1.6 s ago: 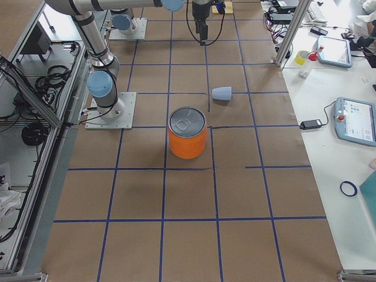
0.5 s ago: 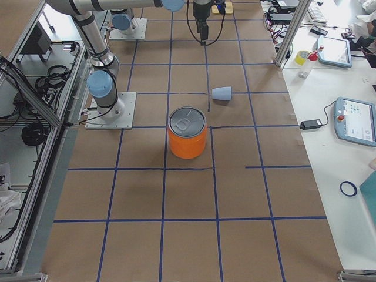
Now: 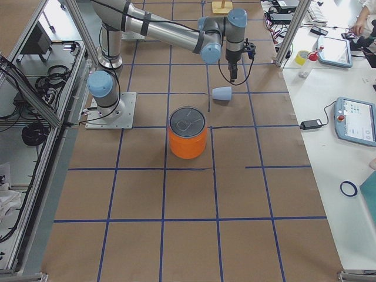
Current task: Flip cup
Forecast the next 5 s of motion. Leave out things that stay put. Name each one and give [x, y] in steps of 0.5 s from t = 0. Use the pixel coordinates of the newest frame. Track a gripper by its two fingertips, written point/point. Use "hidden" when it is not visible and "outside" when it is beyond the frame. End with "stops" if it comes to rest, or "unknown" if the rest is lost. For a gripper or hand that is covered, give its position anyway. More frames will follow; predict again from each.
light blue cup: [222, 93] [222, 93] [222, 93] [222, 93] [222, 93] [222, 93] [222, 90] [220, 76] [217, 67] [213, 61] [210, 55]
robot's right gripper: [230, 69]/[232, 81] [231, 82]/[231, 93] [229, 87]/[229, 99] [226, 89]/[227, 101] [226, 90]/[227, 102] [227, 91]/[227, 102] [226, 91]/[227, 102] [226, 78]/[228, 87] [215, 55]/[222, 63] [207, 50]/[217, 54] [205, 51]/[216, 52]

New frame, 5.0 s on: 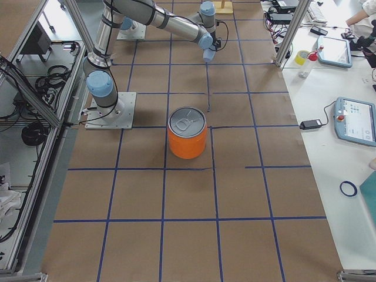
robot's left gripper: outside outside outside outside outside outside [209, 12]/[212, 16] [214, 32]/[216, 34] [210, 41]/[213, 43] [206, 45]/[209, 47] [205, 49]/[207, 50]
robot's right gripper: [205, 50]/[216, 51] [201, 51]/[212, 51] [201, 53]/[212, 52] [201, 53]/[213, 52] [203, 51]/[216, 49] [207, 44]/[221, 45] [203, 39]/[219, 43] [200, 40]/[215, 46] [201, 38]/[213, 47] [203, 35]/[212, 45] [206, 33]/[211, 44]

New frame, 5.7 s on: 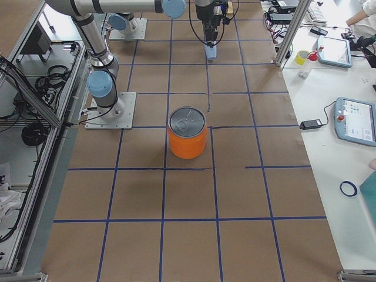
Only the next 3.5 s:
light blue cup: [211, 51] [217, 41] [224, 30] [226, 24] stops
robot's left gripper: [210, 48]/[211, 49] [218, 41]/[218, 41] [225, 30]/[225, 30] [226, 23]/[226, 24] [224, 25]/[224, 26] [223, 13]/[223, 19] outside outside

